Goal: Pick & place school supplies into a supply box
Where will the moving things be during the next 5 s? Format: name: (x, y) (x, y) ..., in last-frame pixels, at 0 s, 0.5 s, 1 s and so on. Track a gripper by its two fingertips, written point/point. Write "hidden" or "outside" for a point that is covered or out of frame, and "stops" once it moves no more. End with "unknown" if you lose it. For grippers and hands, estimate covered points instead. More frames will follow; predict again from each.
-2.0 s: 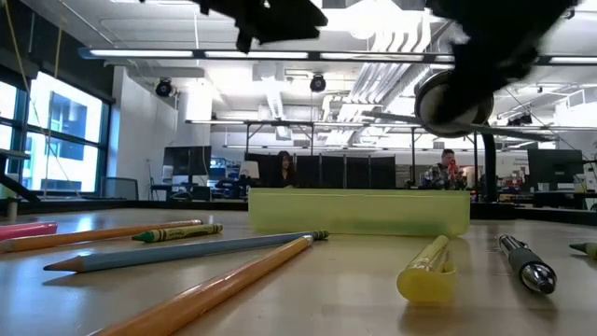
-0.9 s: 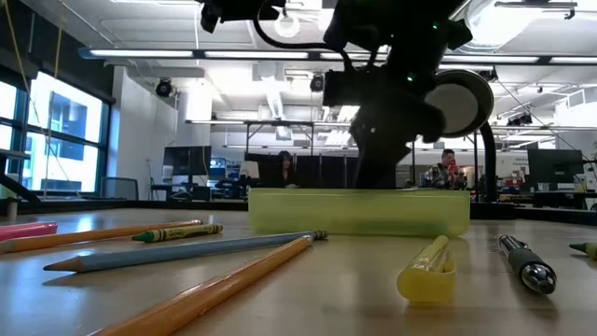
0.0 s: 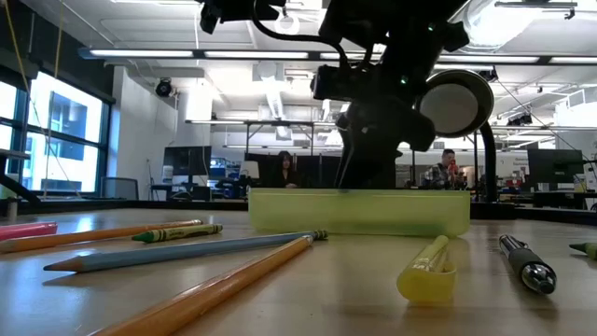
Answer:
robot's left gripper: (278, 17)/(285, 3) (278, 17)/(285, 3) (278, 17)/(285, 3) (278, 17)/(285, 3) (279, 16)/(286, 1) (206, 85)/(213, 69) (45, 86)/(55, 63) outside outside outside outside
robot's right gripper: (339, 195)/(337, 191) (337, 193)/(335, 190) (337, 193)/(335, 189) (337, 193)/(334, 189) (330, 189)/(328, 186) (333, 155)/(329, 158) (322, 126)/(321, 131) (317, 125)/(317, 129) (296, 106)/(297, 110) stops

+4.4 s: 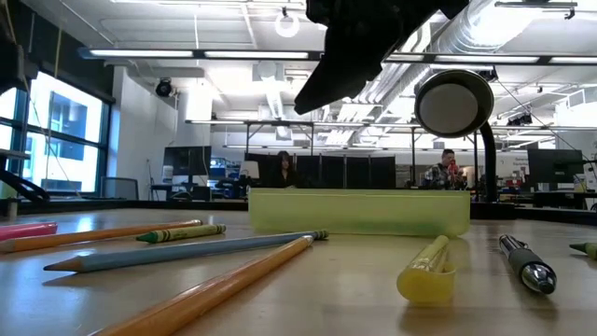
pink pen: (26, 231) (32, 231) (37, 231) stops
robot's right gripper: (295, 105)/(296, 109) (295, 105)/(296, 109) (293, 103)/(294, 107) (290, 100)/(292, 104) (288, 97)/(290, 102) (288, 97)/(290, 102) (286, 94)/(288, 100) (284, 92)/(286, 97) (284, 92)/(285, 97) (278, 84)/(280, 90) (268, 69)/(271, 76)

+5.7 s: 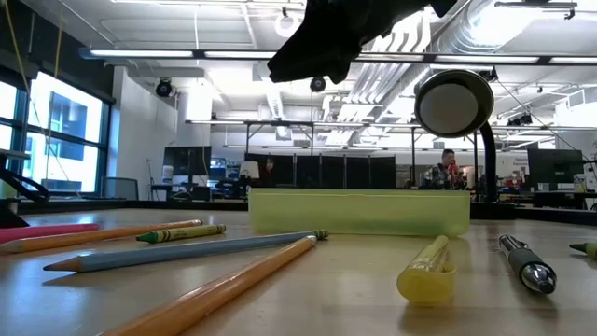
dark pen: hidden hidden (124, 123) (292, 121) (325, 158) (342, 159) (374, 183) (381, 217) (379, 226) stops
robot's left gripper: (3, 262)/(13, 265) (22, 243)/(25, 243) (145, 94)/(149, 92) (305, 124)/(309, 123) (323, 151)/(327, 151) (337, 144)/(340, 143) (380, 183)/(385, 181) (400, 195)/(411, 192) (396, 127)/(405, 120) (381, 61)/(387, 54) (340, 42)/(344, 37)
robot's right gripper: (268, 69)/(271, 76) (268, 69)/(271, 76) (267, 68)/(270, 75) (277, 76)/(278, 81) (307, 117)/(305, 115) (388, 87)/(386, 91) (438, 76)/(432, 85) (450, 70)/(442, 81) (446, 48)/(438, 61) (425, 47)/(421, 57) (435, 29)/(431, 39)

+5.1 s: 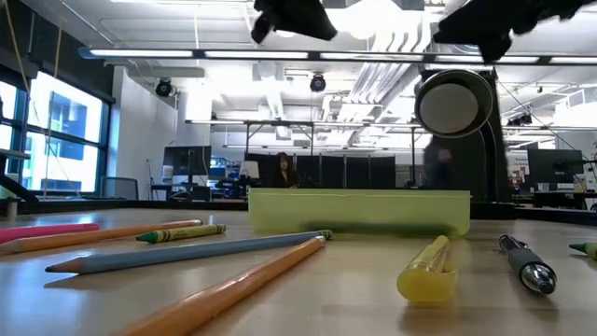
green crayon: (588, 249) (588, 249) (588, 249) (585, 249) (583, 249) (557, 221) (402, 128) (392, 185) hidden hidden hidden
robot's left gripper: (331, 38)/(335, 33) (312, 46)/(316, 43) (313, 46)/(317, 43) (313, 46)/(317, 43) (313, 46)/(317, 43) (313, 46)/(317, 43) (313, 46)/(317, 43) (307, 53)/(311, 50) stops
robot's right gripper: (437, 27)/(434, 35) (552, 111)/(545, 122) outside/(595, 187) outside outside (589, 214)/(589, 214) (391, 130)/(392, 130) (382, 189)/(382, 189) (405, 187)/(405, 188) (542, 174)/(542, 179) outside

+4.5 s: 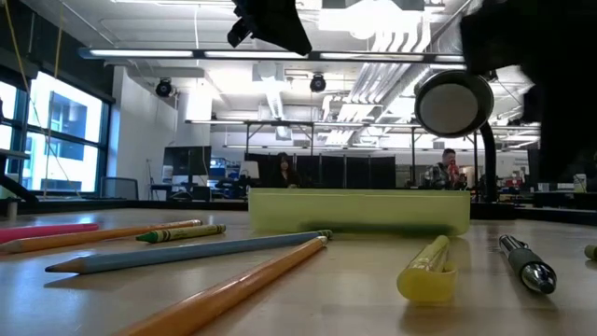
green crayon: (591, 252) (591, 252) (591, 252) (591, 252) (591, 252) (583, 254) (572, 257) stops
robot's right gripper: (542, 174)/(542, 179) outside outside outside outside outside outside (582, 213)/(566, 220) (535, 126)/(492, 130) (550, 238)/(502, 230) (544, 295)/(498, 282)

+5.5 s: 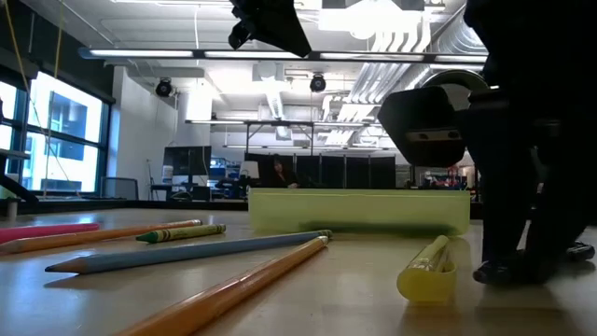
black and silver pen: (532, 263) (433, 105) (371, 164) (391, 208) (396, 225) stops
yellow highlighter: (428, 271) (416, 264) stops
robot's left gripper: (306, 55)/(309, 51) (303, 43)/(307, 39) (304, 39)/(308, 35) (305, 38)/(309, 34) (304, 39)/(308, 34) (306, 37)/(310, 32) stops
robot's right gripper: (496, 281)/(491, 279) (401, 100)/(398, 100) (338, 155)/(337, 155) (348, 179)/(346, 179) (406, 63)/(385, 68) outside outside outside outside outside outside

